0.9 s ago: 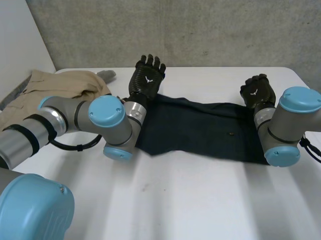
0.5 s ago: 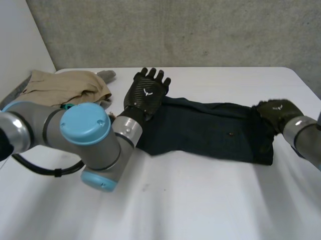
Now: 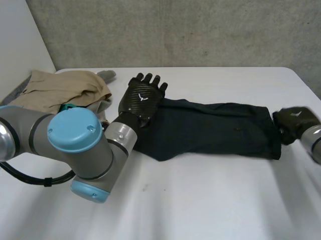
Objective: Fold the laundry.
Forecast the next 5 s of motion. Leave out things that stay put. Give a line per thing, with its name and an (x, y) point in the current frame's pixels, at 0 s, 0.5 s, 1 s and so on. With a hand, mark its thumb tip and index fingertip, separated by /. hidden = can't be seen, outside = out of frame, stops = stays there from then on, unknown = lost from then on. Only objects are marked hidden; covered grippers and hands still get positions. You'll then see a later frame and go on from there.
dark navy shorts: (202, 129) (202, 129) (206, 130) (209, 131) (221, 134) (221, 134) (217, 134) (206, 135) (194, 136) (187, 136) (186, 136)
left robot hand: (148, 127)/(165, 84) (140, 128)/(157, 82) (142, 130)/(158, 83) (135, 123)/(149, 73) (126, 106)/(137, 54) (132, 114)/(143, 63) (140, 123)/(152, 74) (152, 133)/(164, 89) (164, 143)/(175, 103) (170, 147)/(185, 107) (169, 141)/(191, 97)
right robot hand: (276, 145)/(274, 115) (276, 149)/(266, 107) (266, 151)/(261, 131) (248, 109)/(237, 91) (182, 139)/(155, 104) (246, 145)/(231, 120) (275, 148)/(267, 125) (253, 144)/(243, 115) (231, 139)/(219, 105) (216, 140)/(205, 102) (212, 148)/(205, 112)

